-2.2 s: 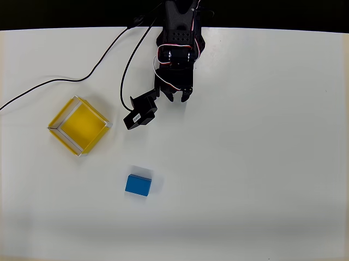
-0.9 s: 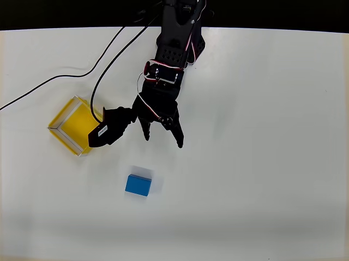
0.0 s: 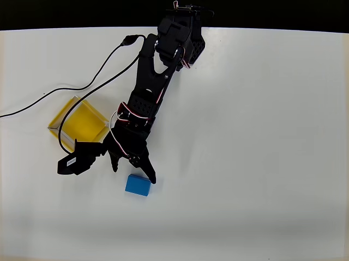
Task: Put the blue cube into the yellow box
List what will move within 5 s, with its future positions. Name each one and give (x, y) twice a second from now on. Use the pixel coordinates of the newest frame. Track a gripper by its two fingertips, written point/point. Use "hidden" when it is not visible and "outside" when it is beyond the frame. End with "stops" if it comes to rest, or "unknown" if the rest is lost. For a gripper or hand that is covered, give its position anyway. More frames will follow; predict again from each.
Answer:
blue cube: (139, 185) (139, 185) (138, 186) (137, 186) (136, 192) (127, 186) (114, 183) (99, 181) (84, 162) (68, 137) (53, 113)
gripper: (117, 171)/(149, 187) (121, 180)/(152, 195) (125, 181)/(155, 196) (125, 184)/(151, 197) (124, 191)/(146, 200) (118, 186)/(140, 195) (100, 169)/(120, 180) (86, 176)/(107, 188) (79, 175)/(101, 189) (51, 133)/(69, 154) (47, 103)/(58, 126)

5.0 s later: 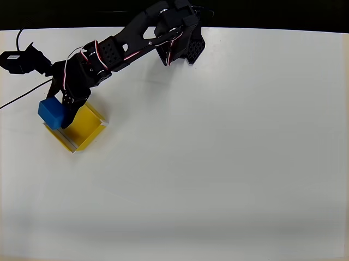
blue cube: (53, 113) (62, 121) (70, 129) (72, 129) (68, 126) (72, 124) (80, 123) (84, 122) (83, 122) hidden (83, 122)
gripper: (47, 103)/(58, 126) (54, 115)/(65, 136) (66, 122)/(79, 142) (67, 120)/(79, 140) (62, 116)/(74, 137) (59, 110)/(70, 131) (64, 108)/(75, 129) (61, 109)/(74, 133) (48, 115)/(58, 131) (55, 143)/(62, 150) (124, 167)/(128, 168)

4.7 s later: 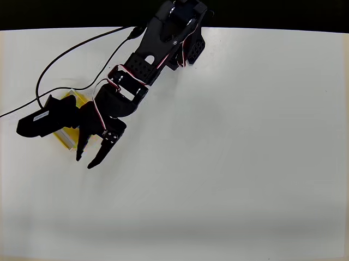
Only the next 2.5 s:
gripper: (78, 163)/(84, 168) (140, 155)/(143, 156) (154, 127)/(156, 128) (166, 113)/(167, 113) (170, 101)/(170, 101) (170, 101)/(170, 101)

